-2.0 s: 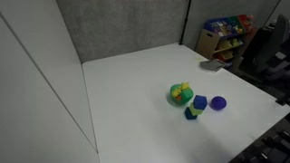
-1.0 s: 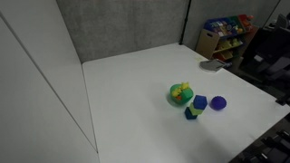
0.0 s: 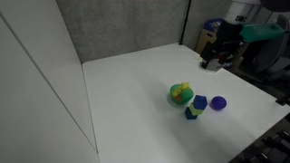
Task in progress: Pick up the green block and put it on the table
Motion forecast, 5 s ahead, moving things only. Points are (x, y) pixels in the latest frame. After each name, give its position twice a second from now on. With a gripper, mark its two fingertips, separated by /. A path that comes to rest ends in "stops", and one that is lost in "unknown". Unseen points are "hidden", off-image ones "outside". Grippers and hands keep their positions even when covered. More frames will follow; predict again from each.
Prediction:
green block: (187, 94) (187, 94) (187, 94) (187, 94) (187, 94) (187, 93) (190, 88) (198, 78) (212, 78) (234, 87) (244, 91)
gripper: (220, 64)/(205, 68) (212, 74)/(197, 77) (205, 84)/(191, 87) (200, 89)/(187, 92) (195, 91)/(183, 94) (191, 93)/(181, 95) (187, 85)/(180, 87) (196, 72)/(188, 73) (220, 76)/(211, 76) (244, 88)/(234, 88) (251, 90)/(241, 90)

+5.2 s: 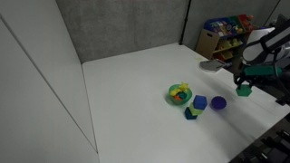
green block: (244, 90) (234, 88) (223, 89) (220, 96) (216, 103) (215, 105) stops
purple spiky ball: (218, 103) (218, 103) (218, 103) (220, 107) (222, 112) (223, 114) stops
gripper: (250, 89)/(240, 89) (239, 87)/(230, 87) (228, 87)/(219, 88) (224, 94)/(216, 95) (220, 101)/(212, 101) (226, 102)/(212, 103) (223, 88)/(208, 89) (220, 74)/(204, 76) (232, 68)/(215, 72) (250, 64)/(232, 68) (272, 50)/(254, 54)

